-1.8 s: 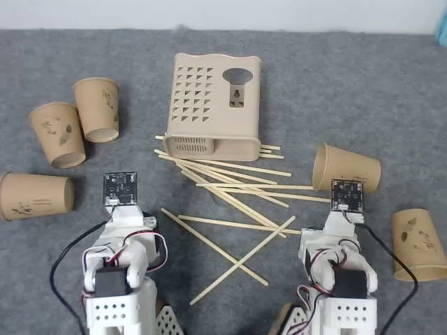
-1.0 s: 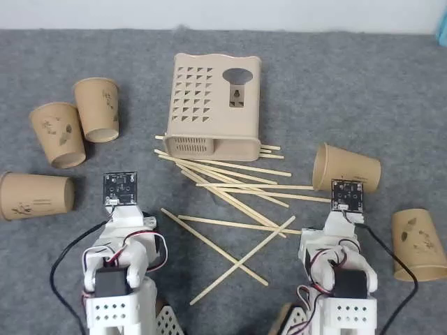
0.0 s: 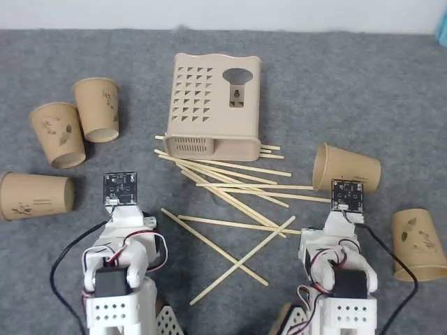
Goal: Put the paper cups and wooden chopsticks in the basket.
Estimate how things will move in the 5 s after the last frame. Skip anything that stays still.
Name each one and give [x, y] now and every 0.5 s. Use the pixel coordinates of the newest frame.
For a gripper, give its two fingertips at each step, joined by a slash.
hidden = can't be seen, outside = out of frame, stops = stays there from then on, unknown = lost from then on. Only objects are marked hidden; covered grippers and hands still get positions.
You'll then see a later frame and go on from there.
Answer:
beige plastic basket: [214, 107] [214, 107] [214, 107] [214, 107] [214, 107] [214, 106] [213, 94] [200, 89] [193, 88] stops
left gripper: [130, 218]/[142, 218] [130, 218]/[142, 218] [119, 187]/[129, 184] [113, 160]/[141, 155] [123, 139]/[162, 134] [154, 136]/[187, 134] [168, 133]/[187, 128] [150, 115]/[167, 106] [145, 114]/[167, 104] [167, 126]/[198, 113] [186, 127]/[227, 108]
right gripper: [320, 228]/[332, 229] [320, 228]/[332, 229] [318, 206]/[339, 208] [316, 196]/[337, 197] [315, 190]/[335, 191] stops

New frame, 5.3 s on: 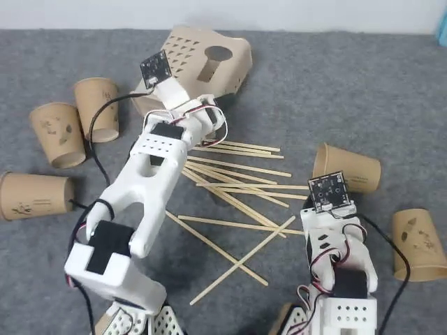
beige plastic basket: [193, 83] [187, 87] [206, 108] [223, 109] [226, 109] [226, 108] [220, 103] [217, 99] [216, 98] [215, 96] [212, 92]
wooden chopstick: [218, 142] [220, 147] [226, 164] stops
wooden chopstick: [210, 145] [211, 150] [214, 166] stops
wooden chopstick: [225, 151] [226, 155] [230, 170] stops
left gripper: [189, 119]/[233, 96] [191, 141]/[222, 136] [206, 159]/[236, 171] [193, 140]/[229, 145] [184, 139]/[217, 137] [177, 142]/[204, 133] [165, 130]/[183, 120] [156, 119]/[169, 108] [157, 125]/[173, 113] [156, 124]/[173, 111] [148, 107]/[160, 95]

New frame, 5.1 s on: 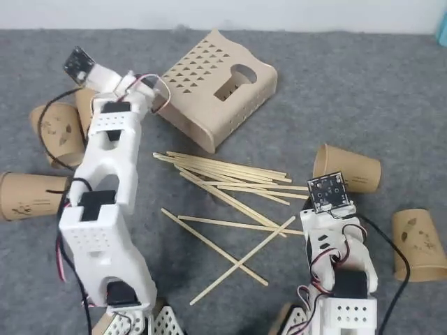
beige plastic basket: [212, 91] [212, 91] [212, 91] [212, 91] [209, 91] [198, 91] [186, 92] [195, 98] [207, 103] stops
left gripper: [146, 104]/[158, 92] [155, 101]/[174, 87] [189, 120]/[218, 102] [192, 129]/[227, 105] [194, 137]/[233, 111] [194, 140]/[227, 124] [194, 142]/[220, 137] [204, 147]/[227, 153] [211, 149]/[235, 162] [195, 138]/[232, 143] [186, 139]/[227, 127]

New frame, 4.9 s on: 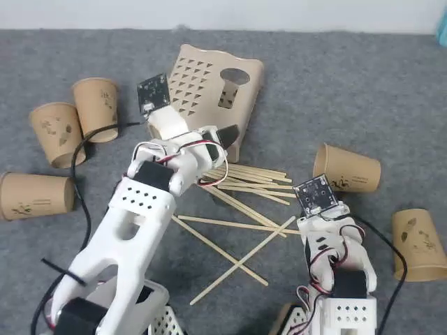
beige plastic basket: [207, 103] [207, 103] [206, 102] [205, 96] [203, 84] [203, 82] [203, 82] [203, 82] [203, 82] [209, 87] [219, 94]
left gripper: [192, 140]/[237, 128] [163, 137]/[186, 126] [155, 135]/[174, 126] [149, 123]/[165, 114] [142, 94]/[156, 85] [144, 74]/[161, 66] [191, 62]/[220, 57] [203, 66]/[230, 62] [215, 70]/[240, 68] [226, 77]/[247, 77] [235, 87]/[254, 90]

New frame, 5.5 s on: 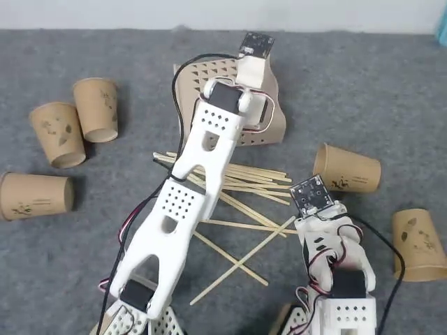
beige plastic basket: [229, 102] [230, 106] [229, 114] [229, 114] [229, 114] [229, 114] [229, 114] [229, 114] [229, 114] [225, 115] [215, 119]
wooden chopstick: [214, 166] [214, 167] [214, 167] [214, 167] [214, 167] [214, 167] [214, 167] [214, 167] [214, 167] [213, 168] [211, 175]
left gripper: [244, 96]/[260, 102] [247, 100]/[261, 105] [237, 92]/[256, 98] [145, 105]/[168, 104] [94, 158]/[115, 155] [106, 189]/[127, 186] [103, 182]/[124, 179] [101, 180]/[120, 177] stops
right gripper: [309, 200]/[327, 192] [309, 200]/[327, 192] [309, 200]/[327, 192] [309, 200]/[327, 192] [318, 194]/[337, 186] [321, 168]/[344, 160] [288, 136]/[315, 128] [263, 126]/[287, 121] [262, 123]/[284, 119] [261, 124]/[276, 121] [247, 134]/[260, 130]

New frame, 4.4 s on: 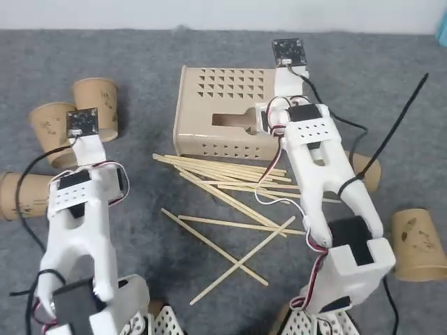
beige plastic basket: [228, 114] [214, 118] [217, 125] [258, 91] [264, 82] [252, 91] [247, 95] [242, 98] [240, 101] [237, 103] [235, 105]
wooden chopstick: [226, 164] [223, 168] [234, 177] [243, 185] [246, 188] stops
wooden chopstick: [214, 167] [211, 172] [210, 187] [213, 205] [214, 213] stops
wooden chopstick: [230, 170] [228, 173] [236, 182] [244, 192] [247, 195] stops
wooden chopstick: [228, 171] [224, 175] [219, 190] [221, 212] [223, 221] stops
wooden chopstick: [217, 171] [214, 176] [211, 190] stops
wooden chopstick: [231, 184] [230, 186] [230, 201] [230, 204] stops
wooden chopstick: [233, 202] [232, 205] [231, 212] stops
right gripper: [265, 121]/[281, 118] [244, 135]/[257, 131] [258, 127]/[271, 124] [279, 94]/[291, 87] [272, 91]/[283, 82] [265, 96]/[281, 88] [271, 91]/[294, 84] [276, 87]/[303, 80] [278, 86]/[301, 81] [279, 85]/[298, 81] [281, 84]/[296, 82]

